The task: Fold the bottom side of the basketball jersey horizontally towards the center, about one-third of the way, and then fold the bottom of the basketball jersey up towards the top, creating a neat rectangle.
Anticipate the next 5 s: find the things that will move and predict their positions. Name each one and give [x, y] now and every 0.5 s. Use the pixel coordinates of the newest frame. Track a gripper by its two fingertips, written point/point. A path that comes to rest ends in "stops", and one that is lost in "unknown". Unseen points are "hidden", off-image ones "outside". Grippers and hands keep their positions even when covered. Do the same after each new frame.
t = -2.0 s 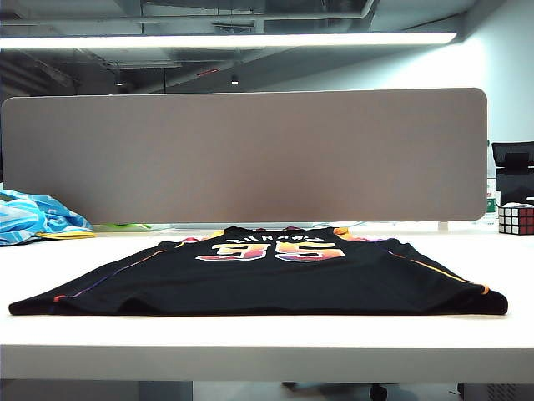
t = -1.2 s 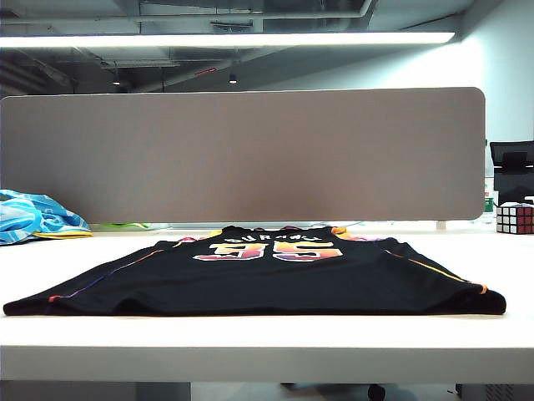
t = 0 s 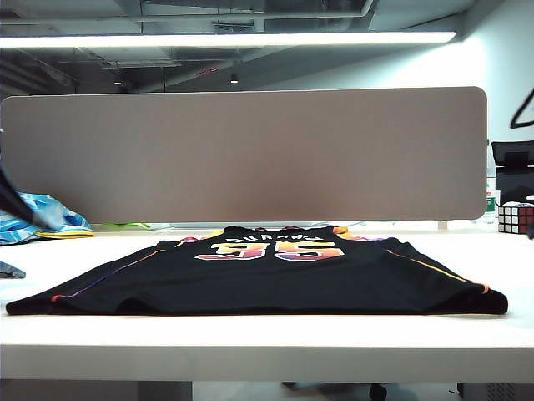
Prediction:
black basketball jersey: [267, 274] [267, 274] [267, 274] [267, 274] [267, 274] [267, 274] [267, 274] [269, 276] [266, 275] [272, 255] [280, 241]
robot's left gripper: [20, 286]/[53, 238] [3, 313]/[46, 275] [19, 310]/[64, 279] [26, 314]/[70, 283] [30, 316]/[71, 285] [30, 316]/[72, 285] [34, 323]/[43, 315] [45, 311]/[50, 307] outside/[2, 238] outside [53, 162]/[58, 158]
robot's right gripper: outside outside outside [495, 272]/outside [490, 276]/outside [461, 276]/[505, 313] [461, 288]/[493, 314] [482, 303]/[486, 307] [510, 215]/[513, 219] outside [475, 112]/[479, 115]

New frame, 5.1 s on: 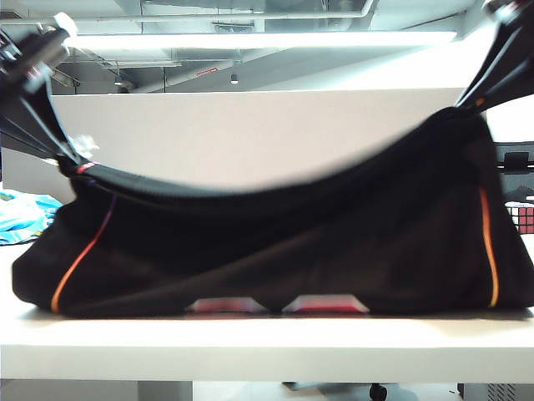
black basketball jersey: [282, 237] [282, 250] [284, 269] [285, 270] [285, 270] [284, 270] [283, 270] [281, 267] [277, 254] [276, 226] [276, 228]
robot's left gripper: [70, 170]/[75, 167] [117, 184]/[121, 182] [115, 194]/[134, 186] [57, 242]/[86, 228] [25, 311]/[64, 290] [50, 299]/[87, 276] [63, 295]/[97, 271] [104, 287]/[106, 285] [40, 229]/[45, 224] [60, 147]/[65, 143] [108, 172]/[112, 169]
robot's right gripper: [467, 115]/[470, 118] [446, 198]/[449, 200] [440, 167]/[473, 187] [491, 172]/[531, 196] [508, 234]/outside [488, 268]/outside [464, 264]/[513, 301] [479, 280]/[482, 283] [524, 200]/[528, 203] [514, 135]/[518, 138] [450, 164]/[453, 166]

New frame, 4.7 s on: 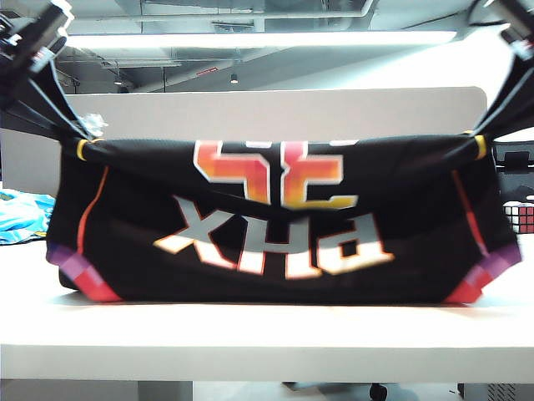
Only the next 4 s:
black basketball jersey: [279, 220] [274, 234] [266, 245] [259, 254] stops
robot's left gripper: [83, 150]/[88, 147] [122, 186]/[125, 183] [103, 186]/[133, 170] [106, 126]/[107, 125] [46, 63]/[49, 60] outside outside outside outside
robot's right gripper: [482, 141]/[485, 143] [439, 182]/[442, 184] [413, 145]/[440, 166] [434, 111]/[434, 111] [497, 32]/[499, 34] outside outside outside outside

